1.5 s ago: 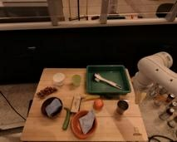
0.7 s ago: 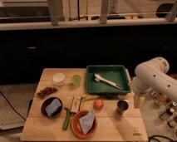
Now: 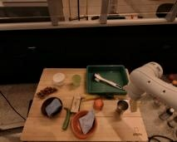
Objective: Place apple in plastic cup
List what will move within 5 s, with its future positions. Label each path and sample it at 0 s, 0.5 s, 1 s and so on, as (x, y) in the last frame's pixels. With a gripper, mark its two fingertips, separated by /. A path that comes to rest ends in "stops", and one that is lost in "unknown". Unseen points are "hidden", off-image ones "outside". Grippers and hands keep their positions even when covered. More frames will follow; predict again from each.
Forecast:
robot's right gripper: (133, 112)/(125, 91) (129, 113)/(119, 93) (125, 115)/(115, 95) (121, 116)/(110, 97) (119, 116)/(107, 98) (117, 115)/(105, 98) (115, 115)/(103, 99) (114, 115)/(102, 99) (113, 115)/(101, 100) (111, 113)/(98, 98) (109, 113)/(94, 100)

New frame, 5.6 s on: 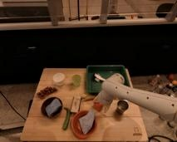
red apple: (98, 106) (99, 106) (99, 103) (99, 101) (98, 98) (98, 96) (98, 94) (97, 92) (97, 91) (96, 90) (96, 88)
robot's right gripper: (105, 112)/(95, 104) (100, 108)/(99, 106) (100, 107)/(100, 106) (101, 103)/(100, 102) (102, 100)/(101, 99) (99, 97)/(98, 96) (96, 95)/(95, 94) (95, 93)/(94, 92) (95, 91)/(94, 91) (94, 89)/(93, 89) (93, 89)/(92, 88)

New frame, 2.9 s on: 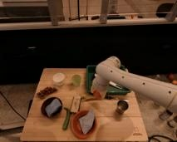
red apple: (98, 94) (97, 93) (97, 91) (96, 90) (96, 89) (96, 87) (95, 86) (95, 85) (94, 83) (94, 82) (93, 81)
robot's right gripper: (96, 95)/(95, 94) (96, 94)/(94, 93) (95, 91)/(94, 91) (95, 90)/(94, 89) (94, 89)/(92, 89) (92, 88)/(90, 88) (92, 87)/(91, 87) (92, 86)/(90, 86) (92, 85)/(90, 85) (92, 85)/(91, 84) (92, 84)/(91, 83)

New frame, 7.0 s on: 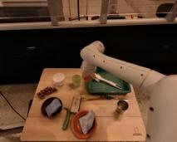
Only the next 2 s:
red apple: (88, 77) (83, 75) (80, 75) (77, 73) (74, 72)
robot's right gripper: (86, 79)/(85, 80) (82, 78)/(80, 78) (79, 78)/(77, 78) (76, 77)/(75, 77) (73, 76)/(72, 76)

